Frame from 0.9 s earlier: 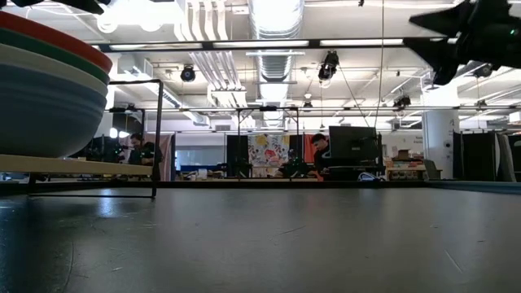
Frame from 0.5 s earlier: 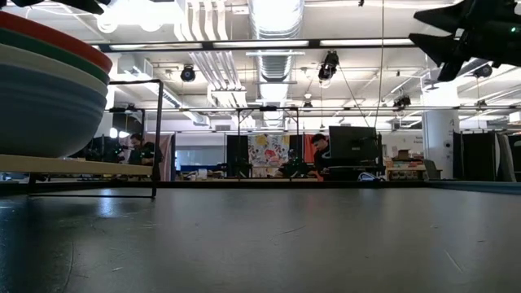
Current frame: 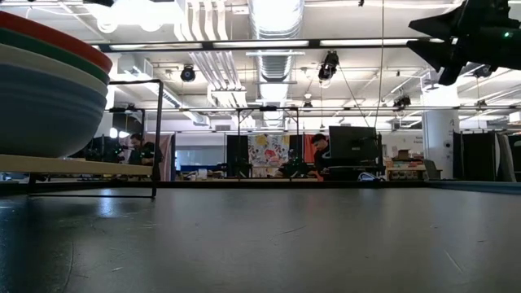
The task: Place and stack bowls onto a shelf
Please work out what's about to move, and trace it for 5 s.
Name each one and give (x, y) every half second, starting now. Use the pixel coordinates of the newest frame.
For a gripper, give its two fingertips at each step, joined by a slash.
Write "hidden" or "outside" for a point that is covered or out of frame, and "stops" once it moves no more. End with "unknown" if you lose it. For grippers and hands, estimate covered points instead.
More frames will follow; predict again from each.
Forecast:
wooden shelf with black metal frame: (78, 153) (78, 153) (78, 153) (78, 154) (75, 154) (71, 153) (71, 144) (72, 148) (74, 154) stops
stack of colored bowls: (47, 88) (47, 88) (47, 88) (47, 88) (43, 89) (38, 89) (38, 80) (39, 84) (40, 89) stops
left gripper: (110, 7)/(115, 1) (141, 22)/(152, 11) (144, 47)/(152, 37) (147, 71)/(152, 63) (143, 80)/(146, 71) (136, 74)/(138, 65) (135, 62)/(136, 54) (137, 67)/(139, 58) (138, 68)/(139, 56) (134, 66)/(136, 53) (127, 68)/(132, 56)

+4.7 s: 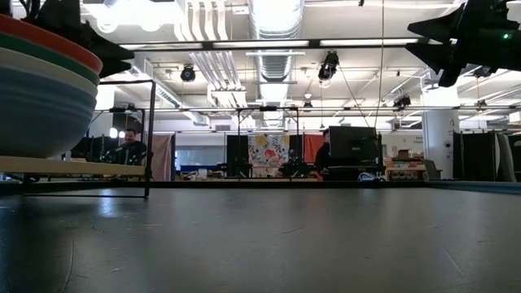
left gripper: (131, 67)/(134, 55) (125, 69)/(130, 57) (119, 71)/(125, 59) (115, 71)/(122, 58) stops

